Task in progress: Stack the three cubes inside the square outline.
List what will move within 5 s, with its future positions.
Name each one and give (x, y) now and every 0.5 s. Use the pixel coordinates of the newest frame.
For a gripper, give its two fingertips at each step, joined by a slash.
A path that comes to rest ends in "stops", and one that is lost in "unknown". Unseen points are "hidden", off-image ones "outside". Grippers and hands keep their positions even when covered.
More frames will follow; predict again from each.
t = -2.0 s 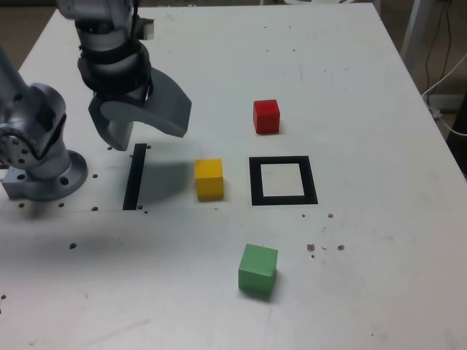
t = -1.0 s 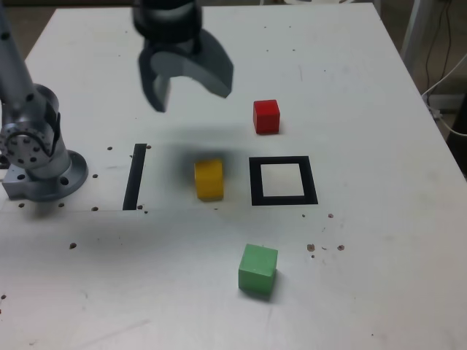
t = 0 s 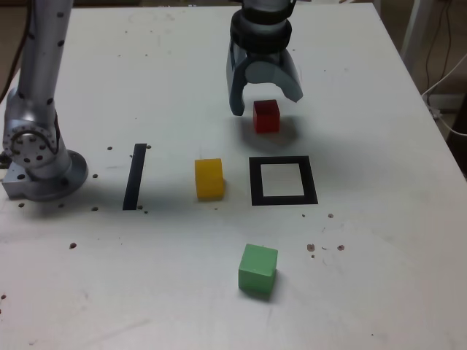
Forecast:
red cube: (266, 117) (268, 112) (269, 108) (270, 104) (277, 132) (277, 155) (274, 166) (281, 171) stops
gripper: (290, 109)/(242, 107) (280, 120)/(252, 119) (267, 128)/(259, 128) (267, 114)/(261, 115) (273, 142)/(266, 142) (276, 166)/(268, 166) (271, 180)/(263, 180) (318, 180)/(268, 179) (315, 173)/(254, 170) (280, 128)/(213, 120) (222, 153)/(160, 148)

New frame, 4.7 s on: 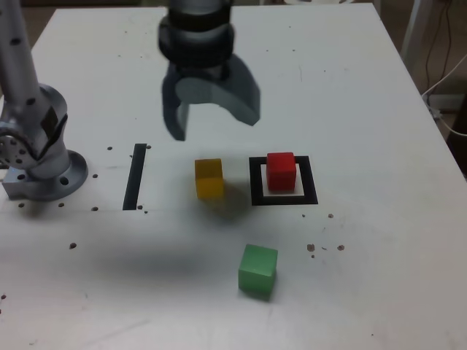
yellow cube: (209, 179) (209, 179) (209, 179) (209, 179) (209, 179) (212, 156) (246, 137) (277, 141) (284, 143) (283, 145) (282, 151)
gripper: (255, 134)/(188, 127) (224, 164)/(163, 159) (237, 180)/(181, 176) (239, 194)/(192, 190) (215, 191)/(197, 190) (204, 174)/(190, 173) (260, 142)/(246, 141) (280, 154)/(265, 153) (287, 152)/(272, 152) (283, 161)/(269, 161) (294, 164)/(268, 163)

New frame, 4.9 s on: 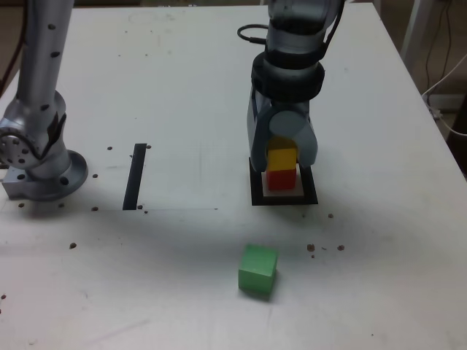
green cube: (258, 270) (258, 270) (258, 270) (258, 270) (258, 270) (257, 270) (255, 266) (250, 252) (261, 161) (274, 135) (287, 129)
gripper: (288, 163)/(269, 163) (321, 164)/(268, 163) (320, 158)/(257, 157) (287, 186)/(217, 179) (284, 261)/(208, 248) (288, 297)/(230, 286) (269, 284)/(237, 278) (247, 266)/(244, 266) (249, 171)/(247, 171) (278, 119)/(276, 119) (278, 139)/(275, 139)

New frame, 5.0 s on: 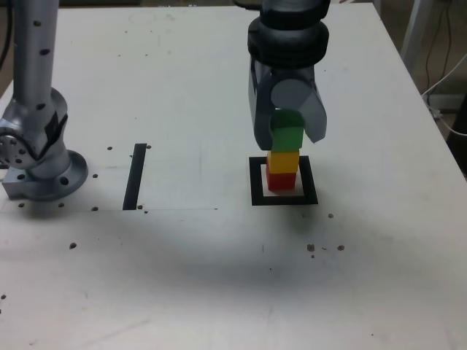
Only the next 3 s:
gripper: (278, 139)/(275, 139) (279, 143)/(272, 143) (329, 142)/(265, 143) (329, 138)/(261, 138) (333, 138)/(265, 138) (331, 131)/(261, 132) (239, 115)/(166, 115)

